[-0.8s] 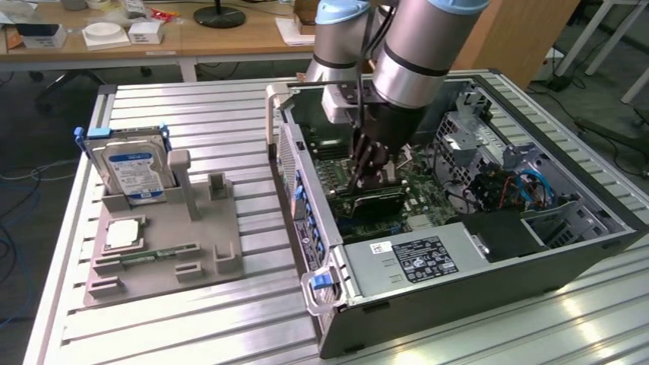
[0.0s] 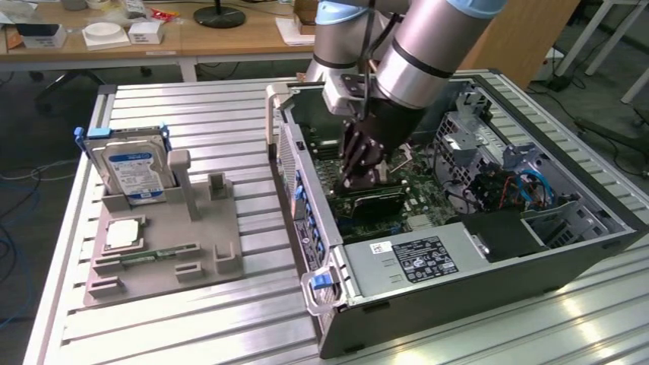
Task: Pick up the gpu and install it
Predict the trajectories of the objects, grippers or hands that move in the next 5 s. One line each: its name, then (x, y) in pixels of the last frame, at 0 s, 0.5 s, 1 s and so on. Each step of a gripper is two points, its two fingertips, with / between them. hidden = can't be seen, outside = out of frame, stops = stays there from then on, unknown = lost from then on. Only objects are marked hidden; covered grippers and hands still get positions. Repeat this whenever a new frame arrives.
gripper: (341, 192)/(341, 193) (334, 192)/(334, 192) (333, 190)/(333, 190) (331, 191)/(331, 191) (327, 191)/(327, 191) (326, 191)/(326, 191) (324, 192)/(324, 192) (323, 192)/(323, 192) (327, 192)/(328, 192) (329, 192)/(329, 192) (334, 192)/(334, 192)

